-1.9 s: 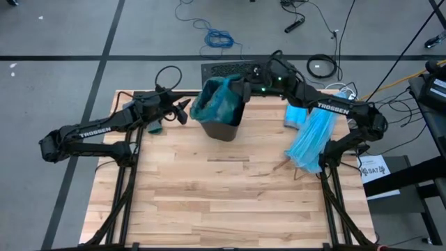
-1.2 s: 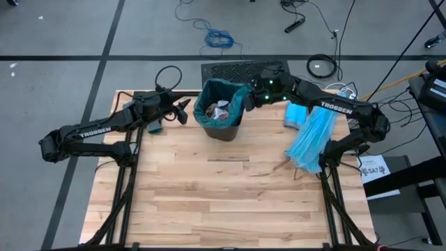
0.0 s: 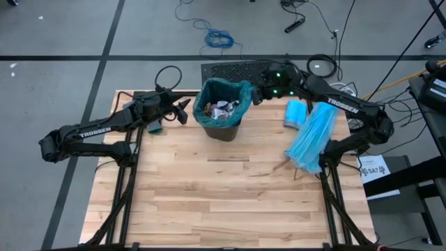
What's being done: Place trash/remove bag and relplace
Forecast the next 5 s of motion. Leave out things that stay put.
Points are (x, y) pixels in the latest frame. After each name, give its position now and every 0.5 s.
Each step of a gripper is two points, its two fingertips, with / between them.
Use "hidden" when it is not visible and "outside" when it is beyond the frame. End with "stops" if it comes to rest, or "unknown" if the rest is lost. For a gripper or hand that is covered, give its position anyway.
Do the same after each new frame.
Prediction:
teal trash bag with waste: (222, 104) (223, 104) (221, 103) (219, 102) (218, 100) (218, 97) stops
robot's left gripper: (186, 94)/(190, 99) (186, 94)/(191, 99) (186, 94)/(191, 99) (186, 94)/(191, 99) (187, 89)/(192, 95) (184, 87)/(189, 92) (175, 93)/(181, 96) (184, 101)/(189, 103) (197, 108)/(199, 108) (205, 100)/(204, 99) (203, 91)/(201, 90)
robot's right gripper: (250, 93)/(250, 93) (239, 68)/(239, 68) (260, 86)/(260, 86) (241, 76)/(241, 76) (229, 84)/(229, 84) (238, 61)/(238, 61) (242, 52)/(242, 52) (241, 55)/(241, 55) (240, 57)/(240, 57) (239, 60)/(239, 60) (234, 75)/(234, 75)

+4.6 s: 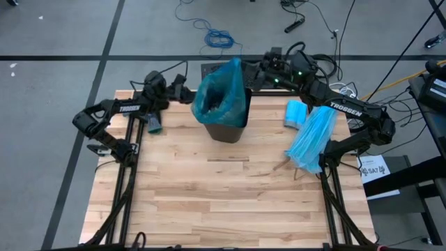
robot's left gripper: (205, 98)/(203, 97) (202, 89)/(200, 87) (195, 76)/(190, 73) (194, 78)/(189, 77) (197, 88)/(195, 87) (189, 93)/(189, 92) (172, 90)/(174, 92) (172, 89)/(174, 90) (176, 95)/(177, 95) (191, 105)/(191, 105) (201, 83)/(201, 83)
robot's right gripper: (239, 60)/(239, 60) (233, 77)/(233, 77) (232, 84)/(232, 84) (233, 87)/(233, 87) (237, 92)/(237, 92) (237, 92)/(237, 92) (237, 92)/(237, 92) (237, 91)/(237, 91) (250, 85)/(250, 85) (250, 91)/(250, 91) (241, 96)/(241, 96)

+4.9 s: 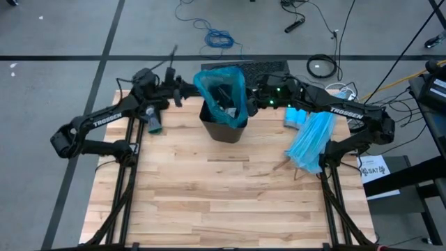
teal trash bag with waste: (224, 96) (223, 90) (224, 96) (223, 102) (221, 103) (222, 102) (224, 100) (228, 99) (238, 96) (257, 93) (277, 90)
robot's left gripper: (202, 88)/(202, 88) (198, 74)/(198, 74) (206, 86)/(206, 86) (207, 88)/(207, 88) (210, 90)/(210, 90) (220, 90)/(220, 90) (217, 93)/(217, 93) (213, 90)/(211, 91) (202, 66)/(202, 67) (199, 67)/(198, 68) (199, 69)/(198, 69)
robot's right gripper: (243, 98)/(243, 98) (235, 85)/(235, 85) (233, 88)/(234, 88) (224, 98)/(226, 94) (213, 97)/(216, 90) (210, 97)/(212, 94) (222, 93)/(222, 93) (230, 90)/(230, 90) (235, 84)/(235, 84) (249, 58)/(249, 58) (274, 62)/(274, 62)

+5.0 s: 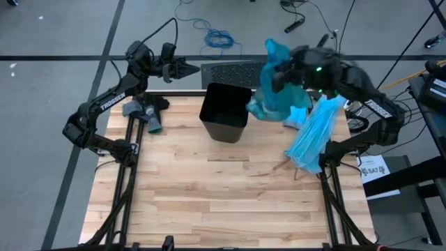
teal trash bag with waste: (277, 90) (274, 111) (270, 132) (271, 133) (270, 132) (270, 131) (270, 132) (270, 135) (264, 130) (265, 125) (266, 125)
robot's right gripper: (274, 62)/(274, 62) (264, 94)/(264, 94) (263, 125)/(263, 125) (266, 130)/(267, 130) (265, 128)/(271, 126) (272, 121)/(278, 119) (264, 106)/(264, 106) (266, 123)/(266, 123) (255, 123)/(255, 123) (261, 114)/(261, 114) (275, 114)/(275, 114)

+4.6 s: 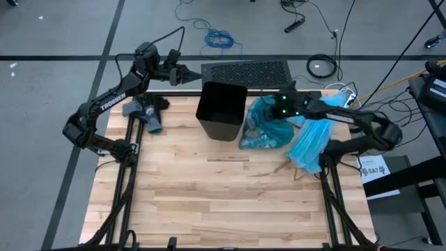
light blue drawstring bag: (315, 135) (315, 135) (315, 135) (315, 135) (315, 135) (315, 135) (315, 135) (310, 134) (297, 128) (283, 122) (266, 107)
robot's left gripper: (201, 76)/(201, 76) (202, 77)/(202, 77) (202, 76)/(202, 76) (198, 80)/(198, 81) (182, 96)/(183, 97) (180, 114)/(181, 116) (185, 130)/(186, 132) (187, 136)/(188, 137) (186, 136)/(187, 138) (186, 136)/(187, 137) (184, 119)/(185, 121)
robot's right gripper: (263, 113)/(263, 113) (279, 115)/(279, 115) (295, 137)/(295, 137) (309, 150)/(309, 150) (310, 152)/(310, 152) (303, 143)/(303, 143) (308, 150)/(304, 144) (302, 156)/(293, 148) (304, 158)/(298, 153) (273, 148)/(273, 148) (283, 82)/(283, 82)

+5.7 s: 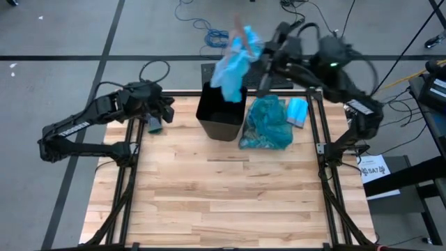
light blue drawstring bag: (236, 66) (225, 82) (214, 98) (219, 106) (219, 100) stops
robot's left gripper: (173, 99)/(175, 100) (173, 85)/(175, 86) (175, 85)/(176, 86) (185, 84)/(185, 85) (203, 78)/(203, 79) (207, 85)/(207, 85) (212, 94)/(212, 95) (211, 94)/(211, 94) (210, 94)/(210, 94) (208, 92)/(208, 92) (204, 78)/(203, 79)
robot's right gripper: (244, 45)/(244, 45) (216, 59)/(216, 59) (213, 80)/(213, 80) (220, 95)/(220, 95) (223, 85)/(223, 85) (220, 88)/(220, 88) (219, 87)/(219, 87) (220, 85)/(220, 85) (225, 87)/(227, 83) (225, 91)/(228, 85) (225, 91)/(228, 86)

